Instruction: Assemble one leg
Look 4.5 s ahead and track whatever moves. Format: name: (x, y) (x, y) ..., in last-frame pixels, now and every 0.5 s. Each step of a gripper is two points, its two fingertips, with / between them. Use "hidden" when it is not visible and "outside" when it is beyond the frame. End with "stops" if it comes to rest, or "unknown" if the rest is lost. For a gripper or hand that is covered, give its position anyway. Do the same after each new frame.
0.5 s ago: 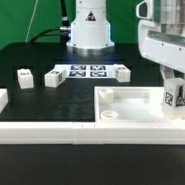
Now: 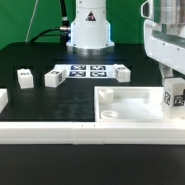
gripper: (173, 89)/outside (162, 89)/outside (157, 92)/outside (160, 94)/outside (167, 94)/(183, 93) (164, 92)/(181, 95) (165, 91)/(176, 96) (170, 90)/(171, 95) (170, 89)/(171, 97) (163, 88)/(180, 98)

